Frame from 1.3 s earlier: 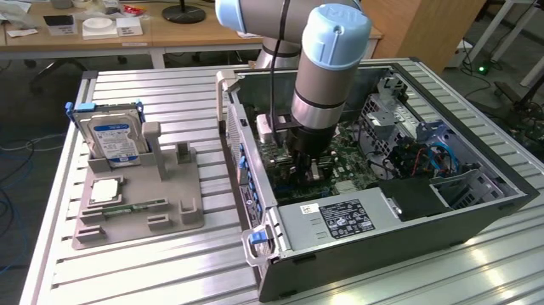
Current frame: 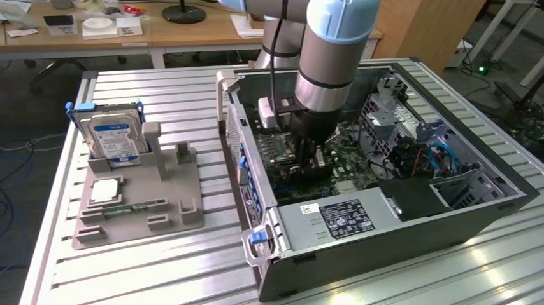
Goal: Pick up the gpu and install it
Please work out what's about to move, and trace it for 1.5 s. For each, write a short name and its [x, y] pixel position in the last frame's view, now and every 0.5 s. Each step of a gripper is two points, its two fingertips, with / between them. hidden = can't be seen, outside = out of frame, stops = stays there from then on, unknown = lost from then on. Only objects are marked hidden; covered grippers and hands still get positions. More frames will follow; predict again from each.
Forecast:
gripper: [298, 167]/[301, 177] [300, 160]/[304, 171] [301, 158]/[305, 168] [302, 160]/[304, 166]

